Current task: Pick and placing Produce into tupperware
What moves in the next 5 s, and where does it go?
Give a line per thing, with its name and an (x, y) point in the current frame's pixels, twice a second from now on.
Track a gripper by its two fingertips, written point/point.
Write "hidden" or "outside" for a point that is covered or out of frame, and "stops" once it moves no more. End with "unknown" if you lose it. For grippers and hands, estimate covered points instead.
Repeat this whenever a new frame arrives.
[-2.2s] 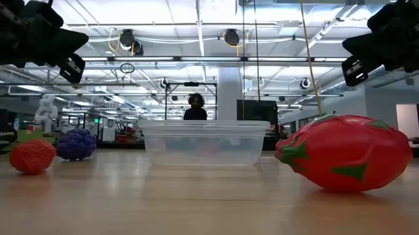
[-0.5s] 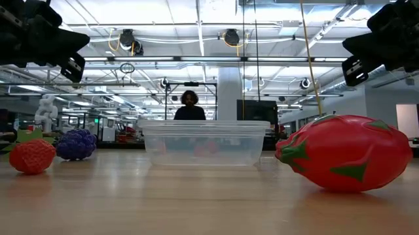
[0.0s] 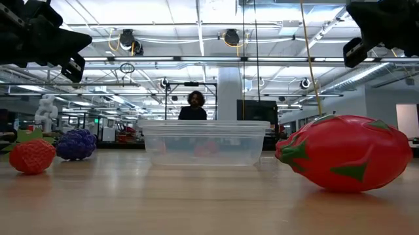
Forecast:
robot's left gripper: (89, 39)/(89, 39) (89, 39)/(89, 39) (98, 26)/(98, 26) (93, 23)/(93, 23) (94, 35)/(94, 35) (94, 36)/(94, 36) (94, 42)/(94, 42) (90, 54)/(90, 54) stops
robot's right gripper: (346, 16)/(346, 16) (346, 13)/(346, 13) (334, 4)/(334, 4) outside outside outside outside (306, 26)/(307, 27) (303, 47)/(303, 48) (317, 82)/(317, 81) (329, 117)/(327, 114)

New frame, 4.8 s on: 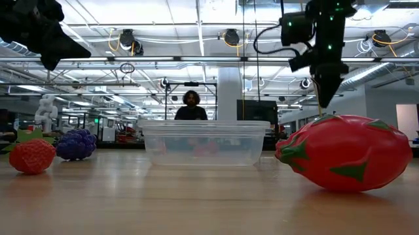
robot's right gripper: (326, 108)/(324, 106) (316, 120)/(315, 118) (314, 123)/(313, 122) (315, 130)/(314, 128) (315, 130)/(314, 128) (320, 140)/(319, 137) (317, 141)/(315, 138) (316, 142)/(315, 139) (318, 148)/(317, 144) stops

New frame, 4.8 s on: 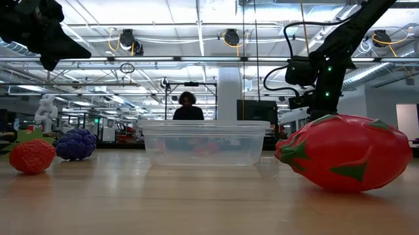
small pale pink peach: hidden hidden hidden hidden hidden hidden hidden (271, 82) (233, 80) (214, 91) (219, 110)
robot's left gripper: (92, 56)/(92, 56) (92, 56)/(92, 56) (92, 56)/(92, 56) (92, 56)/(92, 56) (92, 56)/(92, 56) (92, 56)/(92, 56) (92, 56)/(92, 56) (93, 61)/(93, 61) (96, 72)/(96, 72) stops
robot's right gripper: (315, 147)/(315, 143) (318, 151)/(318, 148) (314, 152)/(313, 149) (315, 152)/(315, 149) (315, 151)/(315, 149) (314, 147)/(314, 145) (305, 113)/(304, 112) (273, 82)/(271, 83) (221, 80)/(218, 80) (212, 94)/(209, 95) (220, 118)/(218, 119)

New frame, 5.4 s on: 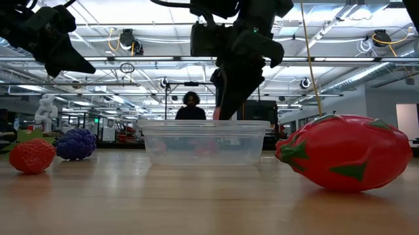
small pale pink peach: (223, 116) (223, 116) (235, 134) (232, 149) (212, 150) stops
robot's left gripper: (96, 72)/(96, 72) (96, 72)/(96, 72) (96, 72)/(96, 72) (96, 72)/(96, 72) (96, 72)/(96, 72) (96, 72)/(96, 72) (120, 59)/(120, 59) (150, 71)/(150, 70) (151, 97)/(157, 94) (148, 119)/(157, 115) (153, 131)/(162, 127)
robot's right gripper: (221, 120)/(218, 121) (222, 120)/(219, 121) (232, 132)/(228, 133) (232, 138)/(227, 138) (219, 125)/(213, 125) (219, 111)/(214, 107) (233, 79)/(231, 76) (248, 35)/(248, 35) (256, 30)/(256, 30) (256, 39)/(255, 38) (253, 37)/(252, 36)

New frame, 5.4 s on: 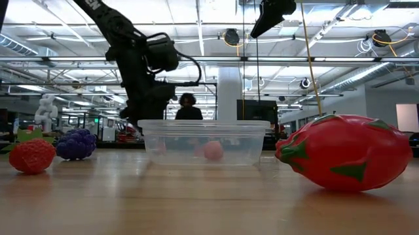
round reddish-pink fruit: (157, 148) (157, 148) (157, 148) (157, 148) (157, 148) (155, 148) (156, 133) (158, 102) (157, 68) (167, 90) (177, 113)
robot's left gripper: (154, 143)/(163, 140) (155, 146)/(164, 143) (158, 145)/(166, 142) (155, 152)/(164, 151) (155, 153)/(164, 151) (157, 153)/(162, 152) (162, 139)/(167, 137) (155, 106)/(159, 104) (158, 76)/(161, 70) (180, 81)/(183, 73) (181, 121)/(184, 118)
robot's right gripper: (252, 37)/(252, 36) (252, 37)/(251, 36) (252, 37)/(251, 36) (252, 37)/(251, 36) (252, 37)/(251, 35) (252, 37)/(251, 35) (252, 37)/(251, 36) (260, 46)/(259, 44) (266, 54)/(267, 51) (269, 56)/(270, 53) (268, 56)/(270, 54)

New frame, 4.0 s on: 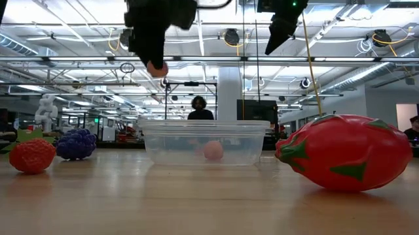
round reddish-pink fruit: (157, 68) (167, 90) (177, 113) (188, 127) (188, 133) (188, 136) (181, 141) (180, 144) (181, 144) (177, 150) (179, 149)
robot's left gripper: (158, 76)/(161, 70) (180, 81)/(183, 73) (181, 121)/(184, 118) (188, 131)/(191, 128) (187, 138)/(190, 136) (186, 143)/(189, 142) (179, 149)/(183, 148) (179, 151)/(182, 150) (179, 151)/(182, 150) (179, 149)/(184, 147) (180, 99)/(183, 95)

